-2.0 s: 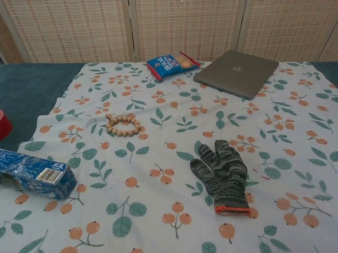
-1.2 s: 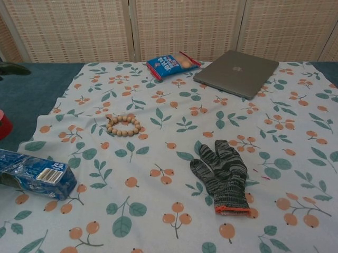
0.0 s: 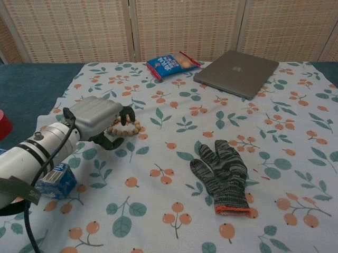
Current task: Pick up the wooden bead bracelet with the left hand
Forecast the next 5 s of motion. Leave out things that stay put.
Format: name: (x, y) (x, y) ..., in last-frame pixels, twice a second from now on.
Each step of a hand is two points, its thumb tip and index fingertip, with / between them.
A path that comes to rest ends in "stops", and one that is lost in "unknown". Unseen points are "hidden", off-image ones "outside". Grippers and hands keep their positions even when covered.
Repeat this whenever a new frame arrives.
wooden bead bracelet: (123, 125) (123, 125) (123, 125) (116, 126) (116, 121) (125, 104) (133, 91) (133, 93) (135, 105) (134, 111) (134, 113)
five-fingered robot hand: (123, 139)/(124, 125) (121, 141)/(120, 128) (119, 140)/(116, 130) (116, 135)/(114, 127) (115, 122)/(115, 117) (121, 96)/(124, 95) (133, 80)/(137, 82) (140, 82)/(139, 82) (140, 87)/(138, 95) (138, 90)/(135, 102) (139, 92)/(136, 103)

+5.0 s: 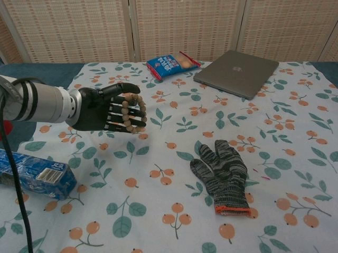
wooden bead bracelet: (134, 113) (129, 112) (135, 113) (144, 117) (141, 115) (138, 117) (137, 120) (136, 123) (125, 114) (126, 127) (135, 132)
five-fingered robot hand: (139, 92)/(136, 103) (130, 101)/(133, 104) (135, 105)/(146, 108) (144, 107)/(161, 111) (145, 106)/(156, 108) (146, 100)/(147, 108) (144, 108)/(143, 111) (142, 116)/(141, 115) (131, 113)/(125, 110) (134, 132)/(128, 127) (145, 138)/(139, 130)

